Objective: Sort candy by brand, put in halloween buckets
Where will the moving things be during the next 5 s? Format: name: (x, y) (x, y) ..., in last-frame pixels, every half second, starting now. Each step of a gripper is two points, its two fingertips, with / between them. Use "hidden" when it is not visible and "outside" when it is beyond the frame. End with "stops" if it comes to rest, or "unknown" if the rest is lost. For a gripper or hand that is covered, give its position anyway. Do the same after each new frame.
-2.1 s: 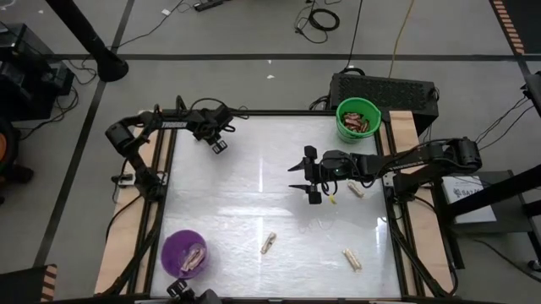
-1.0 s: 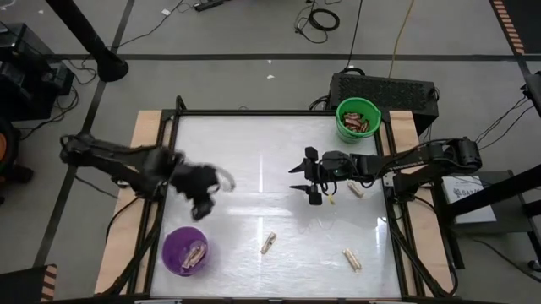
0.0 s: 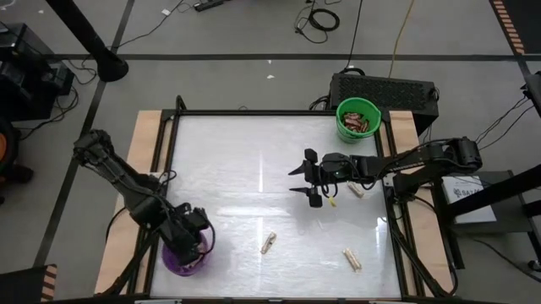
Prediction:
cream wrapped candy bar: (353, 259) (353, 259) (353, 259) (353, 259) (353, 259) hidden hidden hidden hidden hidden (304, 255)
robot's left gripper: (202, 239)/(202, 241) (223, 228)/(223, 229) (257, 223)/(256, 225) (281, 232)/(280, 235) (288, 224)/(283, 236) (290, 219)/(285, 231) (289, 218)/(284, 230) (289, 217)/(285, 229) (287, 223)/(283, 235) (300, 241)/(294, 252) (300, 251)/(293, 261)
robot's right gripper: (289, 189)/(288, 175) (289, 189)/(288, 175) (307, 202)/(307, 189) (329, 214)/(333, 203) (343, 231)/(350, 221) (353, 245)/(360, 234) (349, 263)/(355, 251) (353, 272)/(357, 262) (352, 266)/(353, 265) (322, 265)/(322, 265) (306, 258)/(306, 258)

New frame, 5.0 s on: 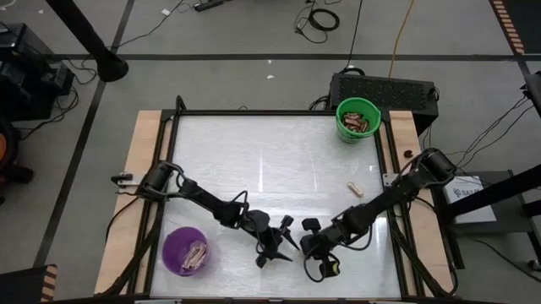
cream wrapped candy bar: (304, 255) (300, 254) (300, 254) (300, 254) (295, 253) (269, 243) (220, 239) (197, 242) (194, 243) (191, 244) (189, 245)
robot's left gripper: (300, 251)/(293, 261) (300, 249)/(293, 260) (298, 252)/(295, 256) (298, 253)/(297, 254) (296, 252)/(296, 254) (274, 237)/(273, 238) (223, 230)/(223, 232) (190, 248)/(189, 250) (185, 239)/(185, 241) (187, 236)/(188, 242) (222, 232)/(221, 239)
robot's right gripper: (306, 258)/(306, 258) (301, 257)/(301, 257) (301, 257)/(301, 257) (305, 258)/(302, 249) (315, 256)/(312, 242) (316, 257)/(313, 243) (310, 255)/(306, 241) stops

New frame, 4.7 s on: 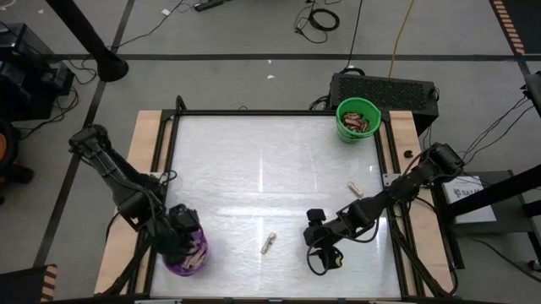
robot's left gripper: (194, 240)/(194, 246) (239, 234)/(238, 241) (268, 240)/(267, 246) (286, 246)/(282, 261) (278, 240)/(277, 254) (272, 233)/(274, 246) (271, 232)/(273, 245) (270, 234)/(271, 241) (272, 240)/(273, 241) (269, 240)/(269, 240) (214, 242)/(214, 242)
robot's right gripper: (310, 254)/(306, 240) (310, 254)/(306, 240) (309, 248)/(306, 234) (308, 236)/(306, 222) (304, 229)/(304, 215) (304, 229)/(304, 215) (302, 225)/(303, 211) (315, 203)/(318, 190) (319, 207)/(322, 194) (316, 213)/(319, 200) (324, 196)/(330, 185)

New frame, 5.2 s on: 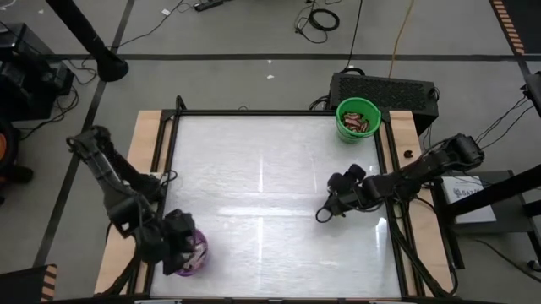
robot's left gripper: (197, 249)/(197, 249) (185, 241)/(186, 246) (207, 227)/(207, 235) (218, 221)/(218, 230) (220, 222)/(220, 231) (225, 222)/(225, 231) (258, 236)/(257, 245) (283, 237)/(281, 246) (290, 234)/(288, 243) (301, 222)/(300, 231) (312, 222)/(312, 230)
robot's right gripper: (328, 190)/(335, 180) (336, 184)/(344, 175) (353, 177)/(363, 170) (346, 184)/(356, 177) (347, 186)/(354, 181) (330, 180)/(330, 179) (296, 196)/(296, 195) (300, 223)/(300, 223) (302, 228)/(302, 228) (301, 224)/(301, 224) (301, 223)/(301, 223)

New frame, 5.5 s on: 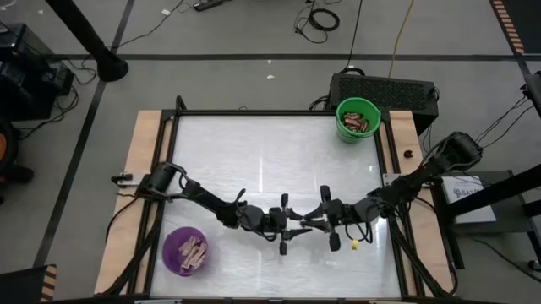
cream wrapped candy bar: (303, 225) (294, 240) (293, 243) (294, 244) (294, 245) (296, 246) hidden (194, 242) hidden (196, 249) (196, 249)
robot's left gripper: (312, 221)/(312, 230) (308, 230)/(307, 238) (297, 240)/(295, 248) (299, 238)/(297, 246) (302, 243)/(300, 250) (301, 247)/(301, 247) (274, 247)/(274, 248) (196, 254)/(196, 255) (193, 242)/(193, 243) (207, 223)/(208, 233) (223, 176)/(225, 184)
robot's right gripper: (301, 222)/(300, 220) (302, 228)/(301, 218) (303, 228)/(302, 219) (303, 228)/(302, 219) (303, 228)/(302, 219) (303, 228)/(302, 219) (303, 228)/(302, 219) (303, 228)/(302, 219) (303, 228)/(302, 219) (303, 228)/(302, 219) (297, 199)/(298, 191)

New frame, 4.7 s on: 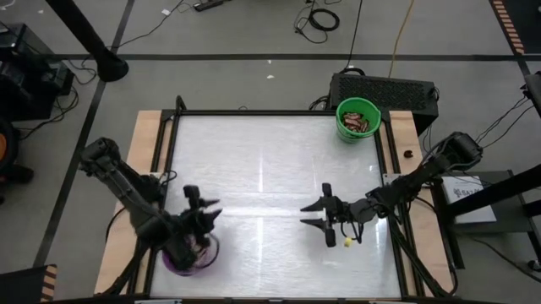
robot's left gripper: (219, 202)/(221, 211) (218, 164)/(221, 172) (202, 121)/(207, 130) (217, 142)/(221, 150) (215, 148)/(218, 155) (212, 144)/(216, 151) stops
robot's right gripper: (300, 222)/(300, 213) (307, 176)/(309, 169) (331, 146)/(332, 143) (331, 157)/(331, 157) (333, 166)/(333, 166) stops

